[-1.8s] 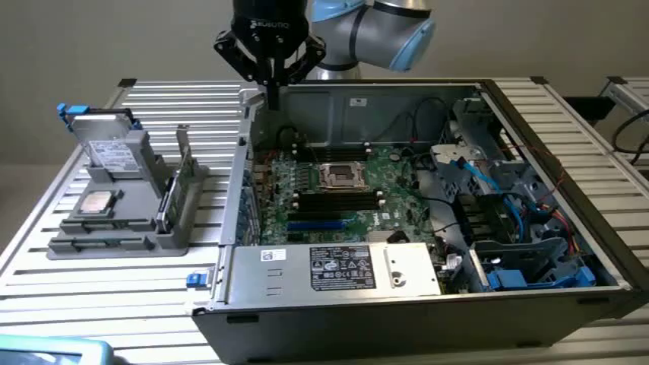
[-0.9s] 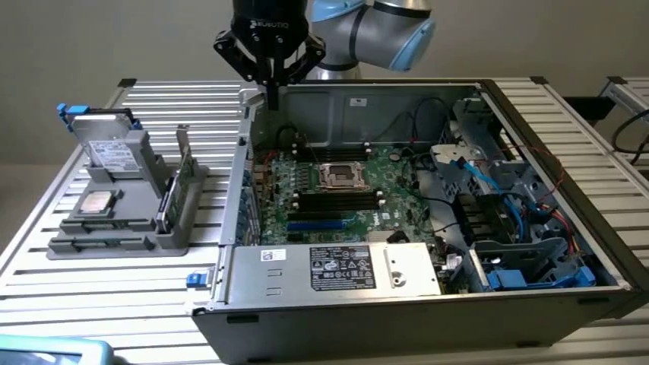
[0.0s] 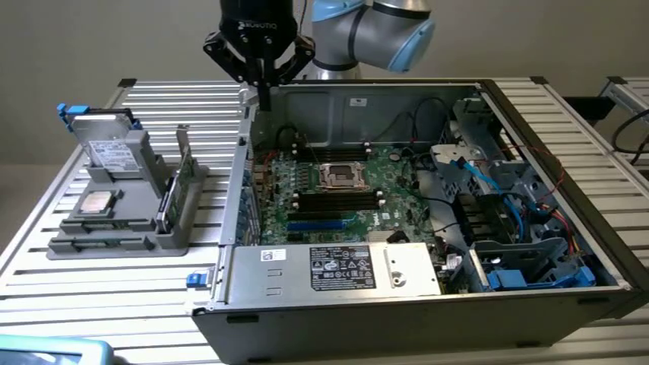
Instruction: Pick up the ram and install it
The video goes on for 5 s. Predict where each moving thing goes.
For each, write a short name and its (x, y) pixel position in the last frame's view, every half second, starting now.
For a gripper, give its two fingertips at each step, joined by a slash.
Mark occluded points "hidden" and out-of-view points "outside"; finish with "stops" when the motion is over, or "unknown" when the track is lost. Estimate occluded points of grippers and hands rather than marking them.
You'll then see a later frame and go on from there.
gripper: (267, 105)/(267, 105) (256, 106)/(255, 106) (249, 107)/(249, 107) (243, 108)/(242, 108) (226, 110)/(225, 110) (208, 112)/(208, 112) (190, 114)/(190, 114) (172, 117)/(172, 117) (155, 124)/(155, 124) (143, 134)/(142, 134) (132, 145)/(132, 145)

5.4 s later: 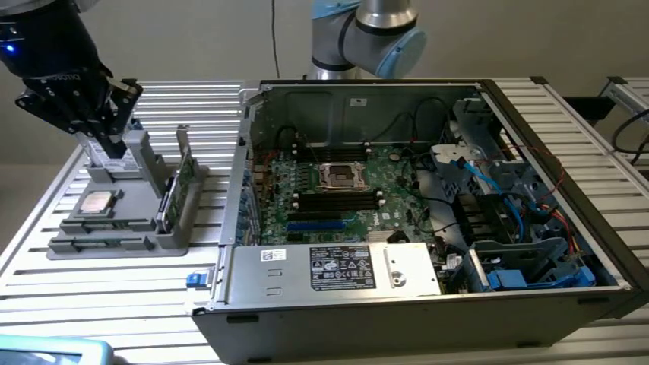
gripper: (120, 153)/(120, 153) (102, 155)/(102, 155) (85, 157)/(84, 157) (75, 168)/(75, 168) (69, 179)/(68, 179) (66, 184)/(66, 184) (69, 185)/(68, 185) (74, 187)/(74, 187) (79, 188)/(79, 188) (85, 189)/(84, 189) (89, 189)/(88, 189)

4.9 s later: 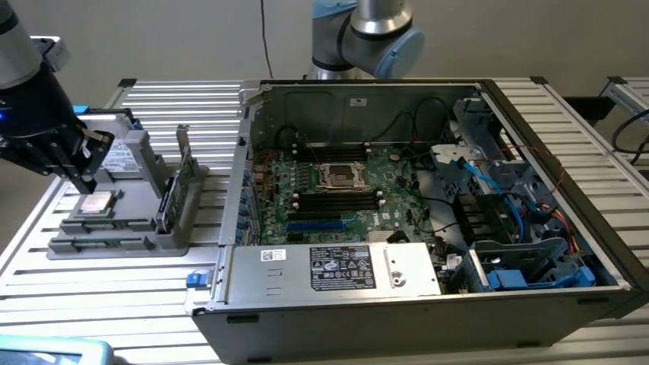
gripper: (89, 189)/(88, 189) (89, 189)/(88, 189) (89, 189)/(88, 189) (89, 189)/(88, 189) (95, 189)/(82, 189) (101, 188)/(75, 189) (101, 188)/(74, 190) (100, 187)/(73, 192) stops

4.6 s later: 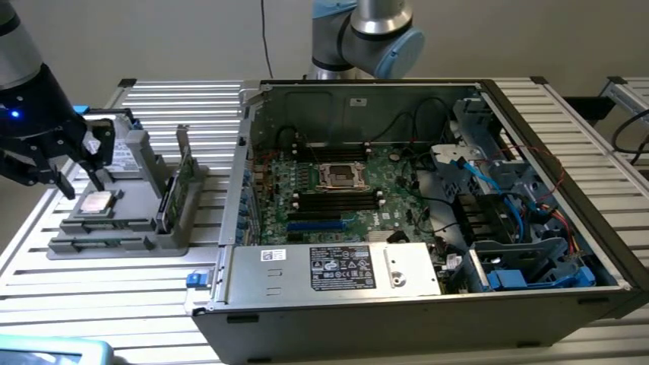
gripper: (99, 187)/(72, 194) (98, 187)/(72, 196) (98, 187)/(71, 197) (97, 187)/(71, 199) (96, 187)/(71, 200) (95, 187)/(72, 202) (95, 188)/(73, 203) (95, 188)/(74, 204) (94, 189)/(75, 206) stops

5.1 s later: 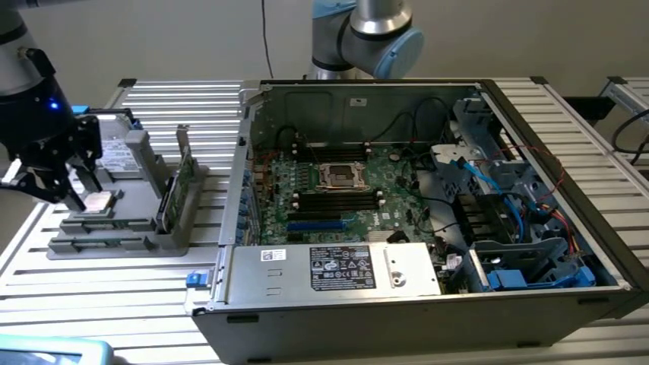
gripper: (93, 191)/(78, 208) (93, 192)/(80, 210) (94, 195)/(84, 213) (93, 199)/(84, 217) (83, 204)/(74, 222) (85, 208)/(76, 226) (88, 212)/(80, 230) (91, 216)/(83, 233) (93, 220)/(85, 238) (95, 225)/(87, 243) (97, 230)/(89, 248)

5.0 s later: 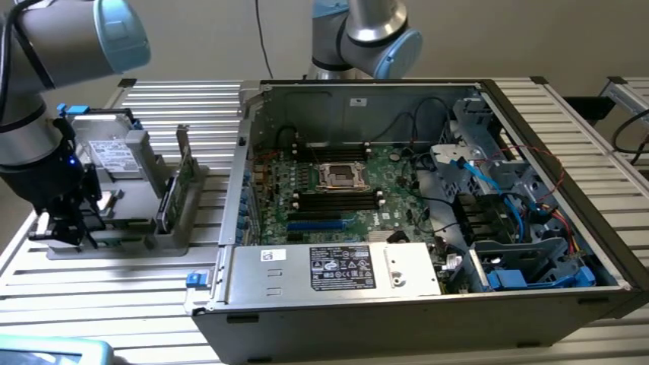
green RAM stick: (99, 243) (99, 243) (99, 243) (99, 244) (98, 246) (97, 246) (97, 246) (95, 244) (92, 241) (87, 237) (82, 232)
gripper: (97, 230)/(89, 248) (99, 234)/(92, 252) (100, 236)/(93, 254) (100, 237)/(94, 253) (98, 243)/(96, 248) (98, 244)/(96, 247) (98, 244)/(97, 247) (97, 244)/(96, 246) (92, 240)/(91, 243) (87, 236)/(86, 239) (82, 232)/(81, 235)

